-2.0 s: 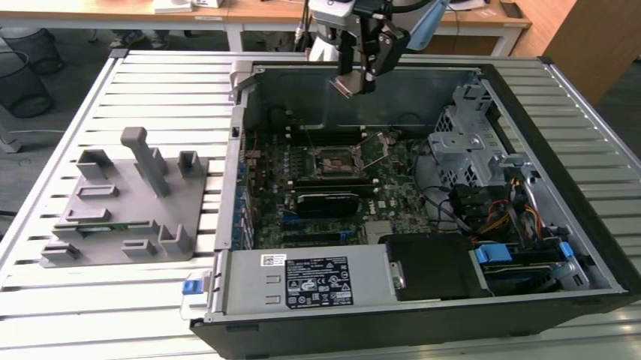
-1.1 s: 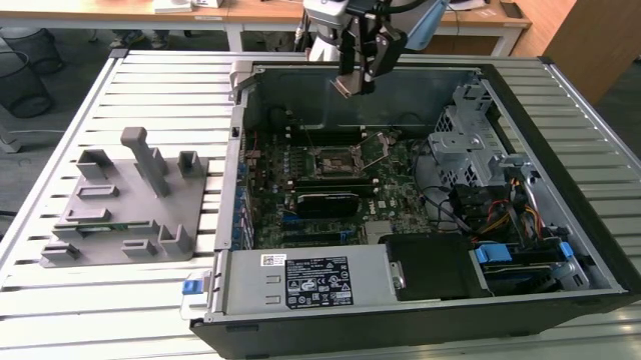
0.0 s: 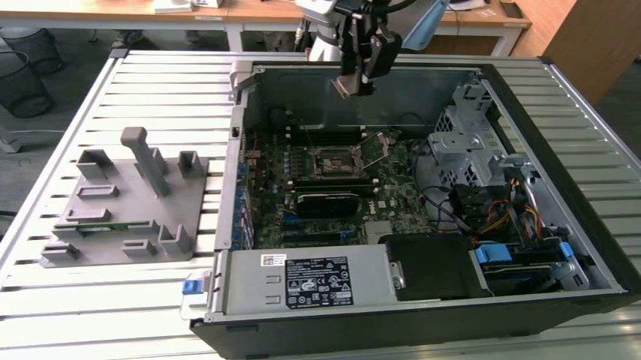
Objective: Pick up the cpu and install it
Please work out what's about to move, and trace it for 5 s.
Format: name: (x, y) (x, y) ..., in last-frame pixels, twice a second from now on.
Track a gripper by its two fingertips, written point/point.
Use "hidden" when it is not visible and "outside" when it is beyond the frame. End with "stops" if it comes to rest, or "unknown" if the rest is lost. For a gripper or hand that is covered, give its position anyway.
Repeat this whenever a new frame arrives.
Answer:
square silver CPU: (351, 86) (350, 88) (350, 89) (350, 91) (350, 93) (350, 95) (350, 96) (349, 98) stops
gripper: (362, 100)/(348, 83) (361, 101)/(349, 83) (360, 103)/(350, 85) (358, 107)/(350, 89) (358, 109)/(350, 91) (358, 111)/(350, 93) (357, 112)/(349, 94) (357, 114)/(349, 96) stops

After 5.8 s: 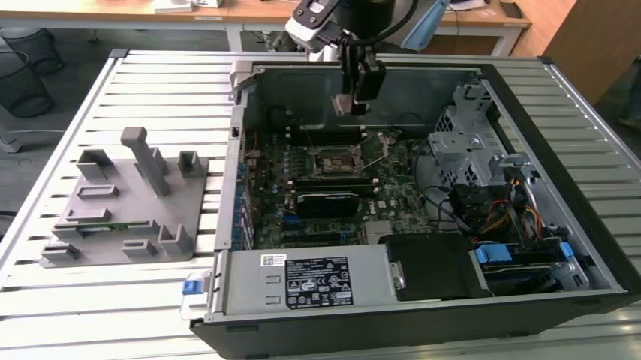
square silver CPU: (349, 104) (348, 105) (348, 107) (348, 108) (348, 110) (348, 111) (348, 112) stops

